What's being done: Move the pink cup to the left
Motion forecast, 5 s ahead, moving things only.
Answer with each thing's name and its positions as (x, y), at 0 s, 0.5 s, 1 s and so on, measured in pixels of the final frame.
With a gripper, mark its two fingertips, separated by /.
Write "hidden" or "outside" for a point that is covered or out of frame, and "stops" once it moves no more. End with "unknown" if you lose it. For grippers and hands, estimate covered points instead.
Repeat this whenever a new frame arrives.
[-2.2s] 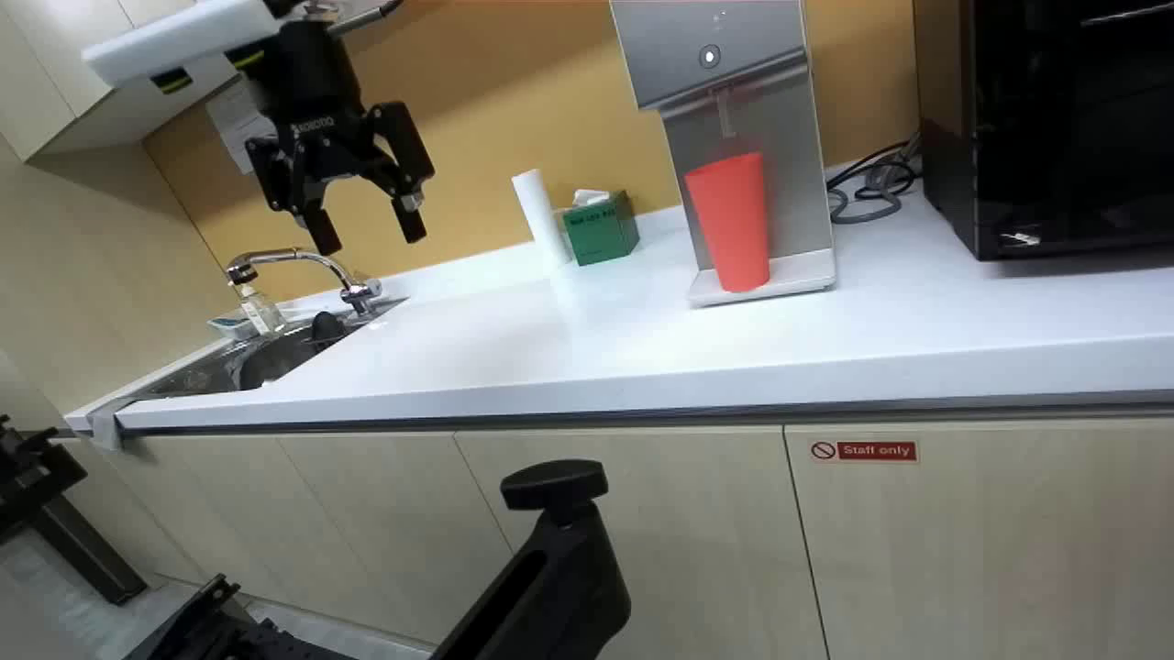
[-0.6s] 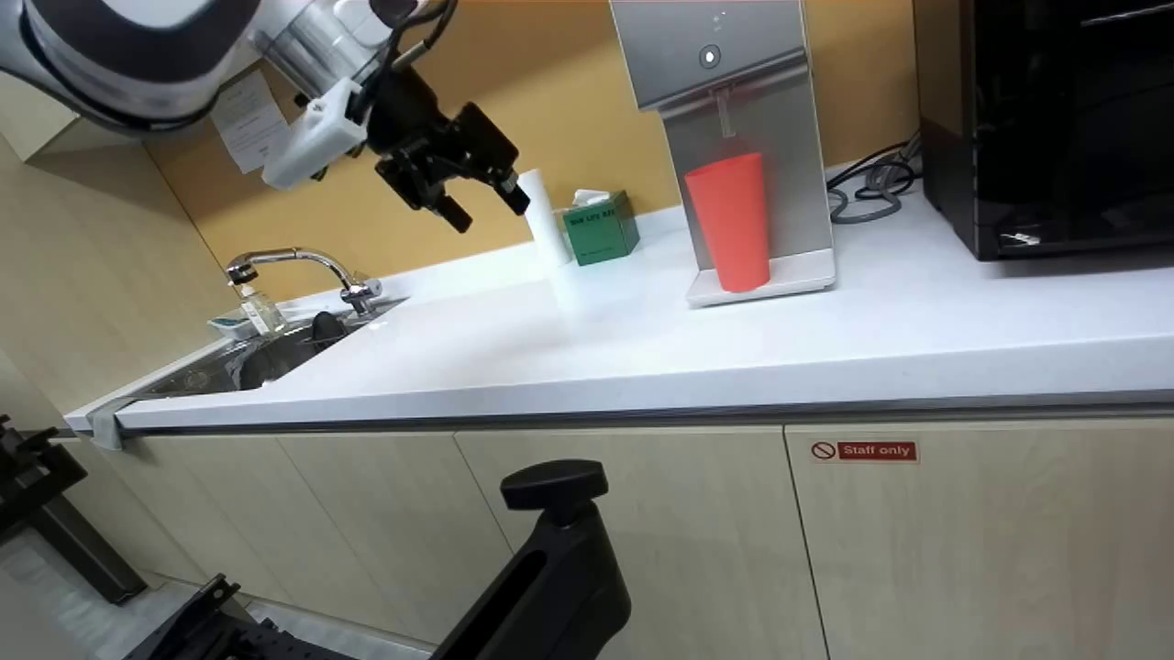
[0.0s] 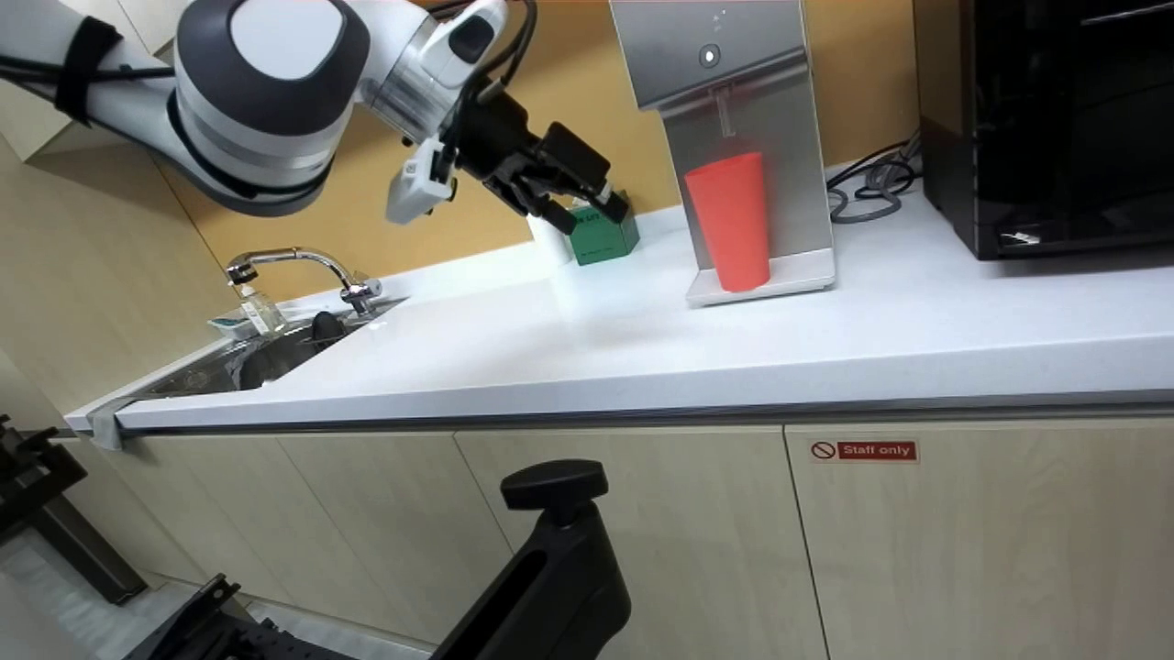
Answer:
gripper: (622, 214)/(576, 226) (627, 212)/(579, 226) (637, 213)/(585, 229) (586, 206)/(539, 217) (641, 226)/(593, 238) (696, 224)/(650, 228) (706, 193)/(665, 197) (715, 201)/(674, 207) (726, 198)/(685, 209) (723, 192)/(682, 203) (749, 190)/(704, 199)

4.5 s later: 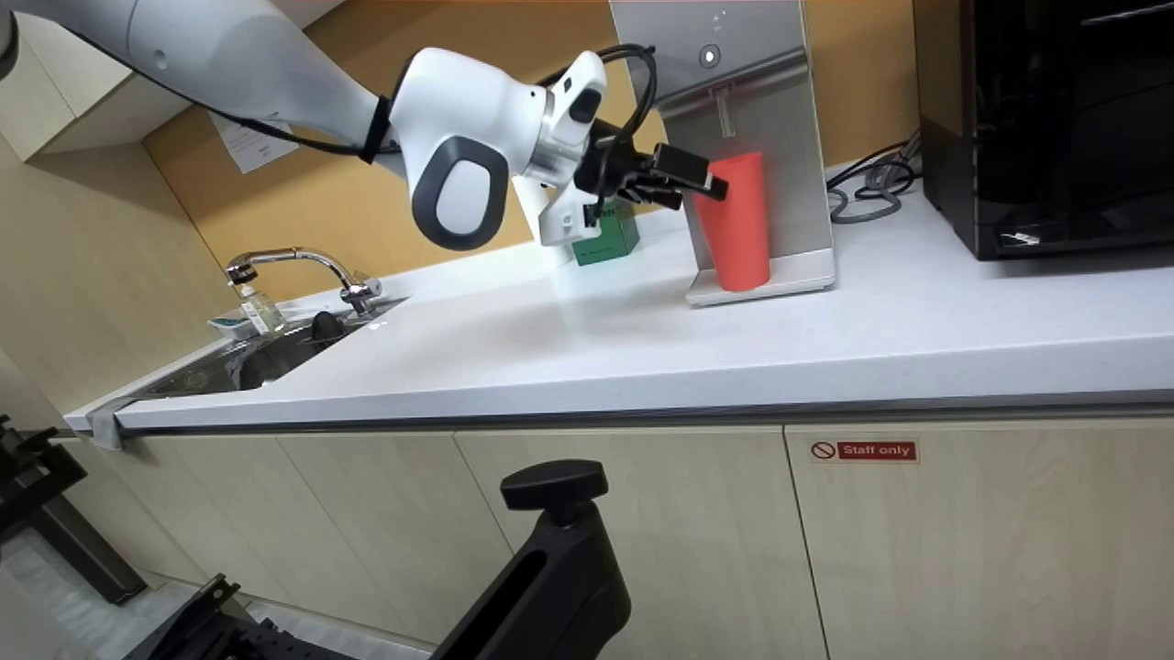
pink plastic cup: (732, 220) (744, 218) (748, 213) (750, 208) (689, 224) (614, 235) (574, 239) (566, 245) (574, 263) stops
gripper: (724, 192)/(682, 203) (751, 190)/(707, 200) (770, 201)/(725, 208) (769, 191)/(732, 197) (710, 208)/(676, 211) (620, 227)/(588, 230) (586, 221)/(554, 229) (581, 227)/(549, 236) (590, 249)/(560, 254) (592, 252)/(556, 252) (587, 270)/(547, 277)

